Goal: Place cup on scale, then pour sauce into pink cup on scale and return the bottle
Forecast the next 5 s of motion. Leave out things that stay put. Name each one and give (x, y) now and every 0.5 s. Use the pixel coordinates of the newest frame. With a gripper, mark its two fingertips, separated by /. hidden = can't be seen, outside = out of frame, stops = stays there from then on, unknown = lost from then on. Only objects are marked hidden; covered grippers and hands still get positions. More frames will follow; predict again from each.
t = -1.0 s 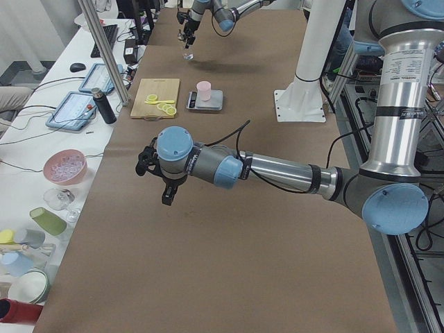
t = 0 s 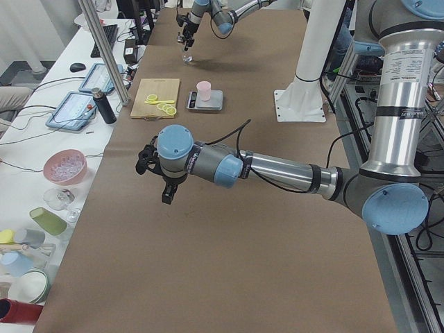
robot's left gripper: (170, 198)/(179, 175) (170, 197)/(179, 174) (170, 197)/(179, 174) (170, 197)/(179, 174) (170, 197)/(179, 174) (170, 197)/(179, 174) (169, 197)/(179, 174) (169, 195)/(178, 172) (169, 195)/(178, 172) (169, 196)/(178, 173) (162, 205)/(172, 181)
robot's right gripper: (186, 50)/(184, 44) (186, 50)/(184, 44) (186, 50)/(184, 44) (186, 50)/(184, 44) (186, 50)/(184, 45) (187, 50)/(184, 42) (188, 50)/(184, 42) (191, 48)/(187, 40) (199, 43)/(195, 36) (206, 34)/(203, 28) (206, 22)/(204, 17)

